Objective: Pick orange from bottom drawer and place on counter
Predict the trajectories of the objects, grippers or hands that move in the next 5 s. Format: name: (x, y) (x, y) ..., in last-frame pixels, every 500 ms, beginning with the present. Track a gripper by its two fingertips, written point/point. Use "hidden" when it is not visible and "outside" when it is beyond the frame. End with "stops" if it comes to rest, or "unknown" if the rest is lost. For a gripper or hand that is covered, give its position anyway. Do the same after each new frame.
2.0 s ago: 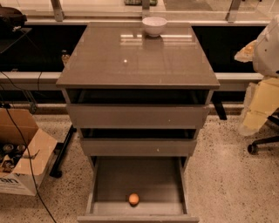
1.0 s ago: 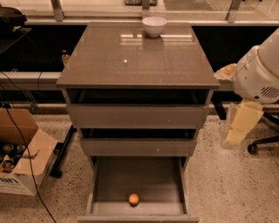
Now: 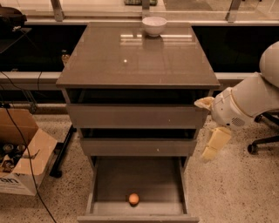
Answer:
robot gripper: (195, 103)/(204, 160) (193, 109)/(196, 164) (181, 119)/(178, 168) (171, 130)/(164, 173) (168, 140)/(161, 179) (166, 147)/(157, 185) (163, 154)/(154, 191) (160, 160)/(149, 195) (157, 162)/(146, 196) (154, 164)/(143, 197) (149, 166)/(137, 196)

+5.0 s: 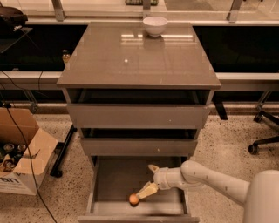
orange: (134, 199) (134, 199) (134, 199) (134, 199) (134, 199) (134, 199) (134, 199) (134, 198) (135, 196) (142, 191) (148, 187)
robot gripper: (149, 166)/(137, 196) (144, 166)/(133, 196) (143, 166)/(131, 196) (139, 171)/(127, 199) (139, 176)/(126, 203) (140, 183)/(127, 206) (140, 185)/(127, 203) (138, 188)/(128, 202) (136, 190)/(129, 200) (141, 185)/(136, 196) (146, 179)/(142, 192)

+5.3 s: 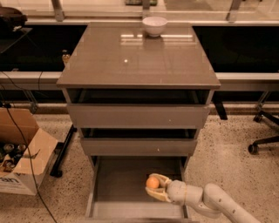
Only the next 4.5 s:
orange: (153, 183) (164, 177) (172, 155) (175, 126) (175, 98) (174, 87) (167, 76) (158, 67) (147, 66) (137, 66)
robot gripper: (150, 176)/(146, 189) (161, 168)/(156, 183) (168, 145)/(163, 162) (172, 115)/(166, 134) (171, 86)/(165, 107) (170, 76)/(164, 97) (163, 66)/(159, 85) (155, 57)/(151, 78) (150, 52)/(143, 79) (145, 48)/(135, 81)

